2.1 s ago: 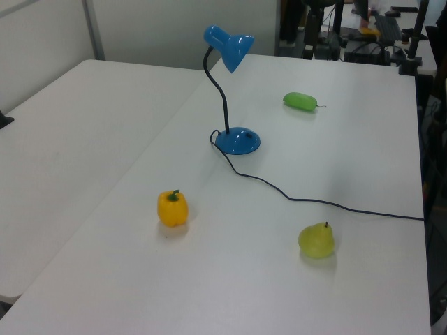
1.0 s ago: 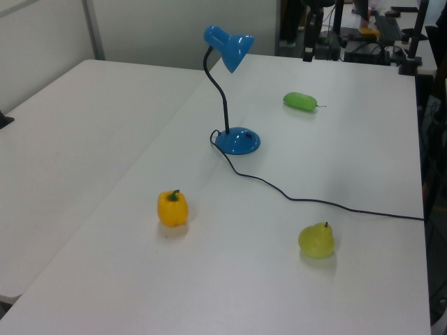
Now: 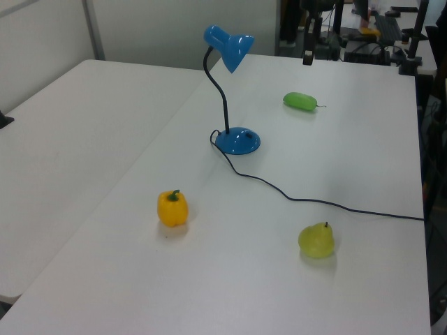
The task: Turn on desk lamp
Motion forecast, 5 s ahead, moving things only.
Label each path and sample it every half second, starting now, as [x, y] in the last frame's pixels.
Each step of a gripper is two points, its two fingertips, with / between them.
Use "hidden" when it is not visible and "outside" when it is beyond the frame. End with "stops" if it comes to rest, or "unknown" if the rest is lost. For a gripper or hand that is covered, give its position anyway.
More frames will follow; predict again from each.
gripper: [307, 64]/[307, 65] [306, 88]/[306, 88] [302, 113]/[302, 113] [289, 127]/[289, 127] [271, 131]/[271, 131] [261, 132]/[261, 132] [252, 129]/[251, 129] [247, 131]/[246, 132] stops

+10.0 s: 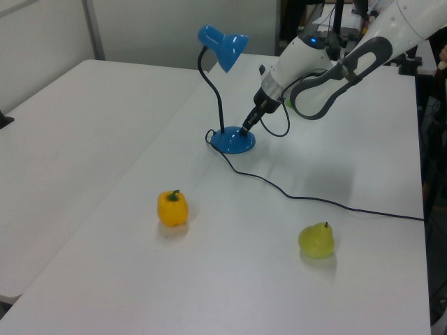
gripper: [242, 134]/[242, 134] [243, 132]/[243, 132] [242, 127]/[242, 127] [242, 129]/[242, 129] [242, 129]/[242, 129] [242, 129]/[241, 129] [242, 130]/[241, 130] [241, 130]/[241, 130] [241, 130]/[241, 130] [263, 125]/[262, 126] [306, 102]/[301, 113]

